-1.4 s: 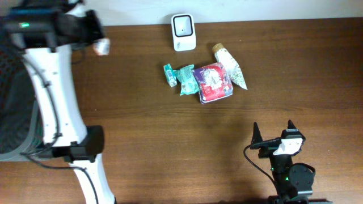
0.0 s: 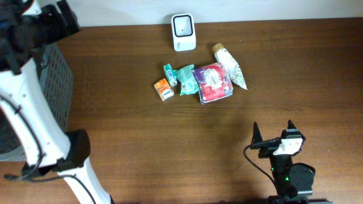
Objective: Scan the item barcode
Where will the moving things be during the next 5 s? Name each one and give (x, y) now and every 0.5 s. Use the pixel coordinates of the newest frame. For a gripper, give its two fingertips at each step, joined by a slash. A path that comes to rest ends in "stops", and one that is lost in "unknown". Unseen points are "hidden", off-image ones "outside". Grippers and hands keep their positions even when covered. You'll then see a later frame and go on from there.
jar with green lid: hidden hidden hidden hidden hidden hidden hidden hidden hidden (65, 58) (143, 64)
left gripper: (77, 29)/(65, 33) (58, 56)/(47, 64) (40, 83)/(29, 95) (31, 102)/(22, 116) (31, 102)/(22, 116) (32, 102)/(23, 116) (32, 102)/(24, 116) (32, 99)/(24, 112) (26, 73)/(16, 89) (72, 53)/(59, 65) (150, 57)/(135, 59)

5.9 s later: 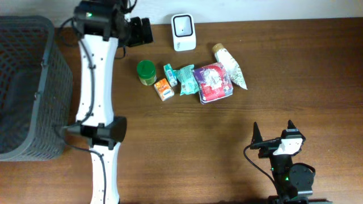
small teal tissue pack: (170, 75) (170, 75) (170, 75) (170, 75) (169, 75) (168, 74) (165, 73) (162, 71) stops
teal wipes pouch: (187, 80) (187, 80) (187, 80) (186, 80) (184, 79) (182, 78) (179, 77) stops
red and purple packet: (213, 83) (213, 83) (213, 83) (211, 83) (209, 82) (207, 82) (203, 82) (199, 83) (217, 95) (237, 111) (210, 109)
left gripper: (149, 41)/(137, 43) (97, 59)/(85, 64) (73, 71)/(62, 78) stops
right gripper: (255, 122)/(290, 120) (253, 122)/(287, 119) (256, 133)/(290, 116) (247, 129)/(278, 109) (228, 112)/(251, 101) (209, 94)/(224, 94) (202, 84)/(213, 89) (204, 83)/(211, 87) (218, 96)/(222, 98) (231, 110)/(235, 111) (177, 108)/(193, 104)

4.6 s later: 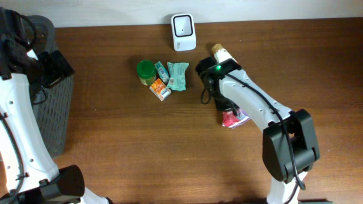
red and purple packet: (235, 112) (204, 108) (204, 108) (201, 103) (202, 100) (201, 98) (200, 109) (200, 112) (195, 106) (185, 81) (179, 66)
right gripper: (229, 111)/(234, 112) (164, 108)/(183, 102) (226, 121)/(234, 122) (210, 116)/(217, 117) (199, 110)/(220, 115) (200, 109)/(211, 112) (204, 114)/(212, 115) (208, 111)/(221, 116) (205, 104)/(213, 109) (195, 80)/(198, 83) (190, 64)/(193, 67)

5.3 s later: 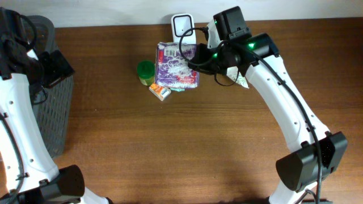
red and purple packet: (178, 65) (178, 65) (178, 65) (178, 65) (223, 96) (214, 111) (205, 112) (195, 113) (190, 114) (188, 114) (186, 91)
right gripper: (189, 63)/(192, 66) (189, 63)/(192, 66) (189, 63)/(192, 66) (189, 63)/(192, 66) (221, 93)/(226, 95) (203, 108)/(208, 109) (207, 110)/(218, 111) (211, 112)/(228, 113) (210, 112)/(229, 115) (199, 111)/(213, 116) (197, 92)/(201, 96)

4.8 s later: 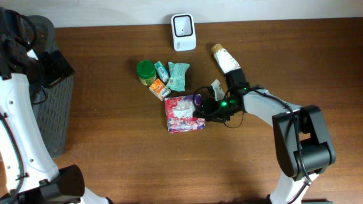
red and purple packet: (184, 113) (188, 57) (179, 16) (175, 20) (264, 19) (331, 63) (346, 75) stops
white tube with gold cap: (230, 66) (230, 66) (230, 66) hidden (230, 66) (230, 66) (230, 66) (230, 66) (230, 66) (230, 66) (215, 71)
right gripper: (193, 114)/(200, 117) (201, 60)/(204, 63) (187, 25)/(189, 29) (181, 31)/(184, 34) (270, 29)/(273, 32) (339, 60)/(342, 64) (337, 36)/(350, 61) (240, 49)/(249, 65) (217, 74)/(231, 71) (223, 75)/(234, 71) (211, 74)/(218, 73)

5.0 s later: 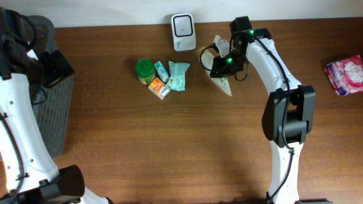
white tube with gold cap: (215, 71) (213, 95) (213, 95) (204, 96) (191, 75) (182, 57) (192, 64) (229, 90) (223, 90) (217, 91) (211, 76)
right gripper: (211, 74)/(218, 73) (209, 96)/(218, 95) (205, 94)/(212, 96) (203, 96)/(208, 93) (191, 77)/(195, 77) (183, 60)/(186, 62) (191, 66)/(196, 68) (225, 92)/(231, 91) (217, 88)/(227, 86) (210, 84)/(222, 81) (205, 72)/(214, 70)

